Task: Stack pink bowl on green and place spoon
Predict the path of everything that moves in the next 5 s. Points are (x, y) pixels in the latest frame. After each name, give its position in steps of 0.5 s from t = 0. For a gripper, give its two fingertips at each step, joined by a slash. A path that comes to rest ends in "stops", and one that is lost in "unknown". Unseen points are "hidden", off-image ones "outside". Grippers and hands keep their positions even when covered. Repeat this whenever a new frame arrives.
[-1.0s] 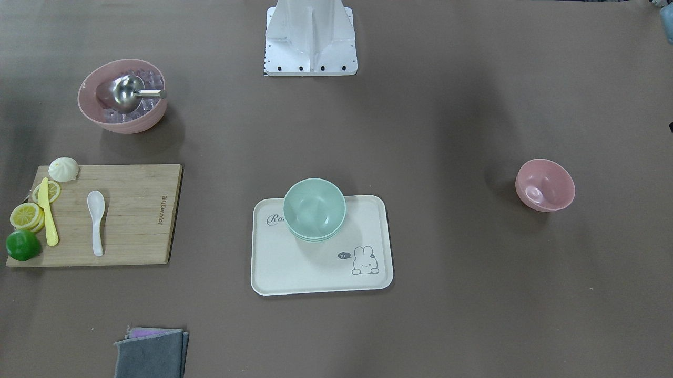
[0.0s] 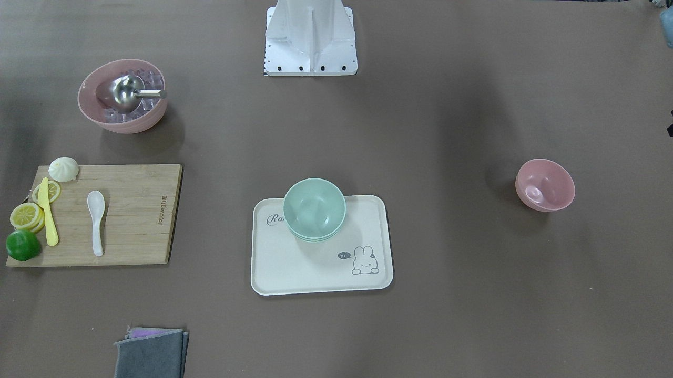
small pink bowl: (545, 186) (545, 186) (545, 186) (545, 186) (545, 186) (545, 186) (545, 186) (524, 185) (477, 187) (414, 190) (368, 189)
robot's left gripper: outside/(665, 136) outside/(653, 136) outside/(635, 148) (623, 165)/(587, 160) (596, 182)/(563, 176) (588, 191)/(563, 186) (576, 194)/(559, 190) (549, 187)/(547, 187) (503, 197)/(502, 197) (442, 194)/(441, 194) (392, 189)/(391, 189)
robot's right gripper: outside outside outside (16, 213)/outside (63, 217)/(20, 222) (77, 216)/(35, 221) (82, 216)/(40, 221) (91, 216)/(50, 221) (109, 213)/(75, 216) (111, 216)/(89, 218) (102, 219)/(89, 220)

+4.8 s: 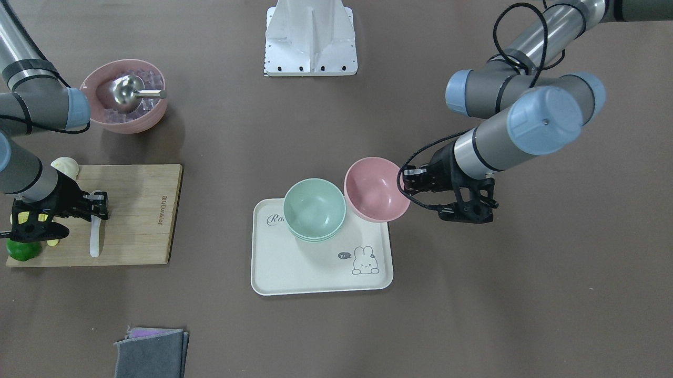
small pink bowl: (377, 190) (352, 186) (336, 191) (326, 200) (316, 208) stops
white spoon: (96, 222) (93, 227) (142, 226) (221, 221) (290, 216) (299, 217) (308, 218) (317, 218) stops
robot's left gripper: (407, 191)/(406, 191) (371, 185)/(369, 185) (344, 198)/(343, 198) (364, 202)/(353, 199) (442, 185)/(411, 173) (461, 183)/(430, 171) (470, 188)/(439, 178) (535, 200)/(503, 188) (598, 196)/(564, 184) outside/(645, 177) outside
robot's right gripper: (105, 218)/(92, 219) (103, 225)/(90, 226) (146, 230)/(132, 231) (224, 217)/(211, 216) (309, 207)/(296, 204) (325, 212)/(304, 207) (216, 209)/(179, 202) (52, 229)/(13, 231) (12, 239)/outside outside outside

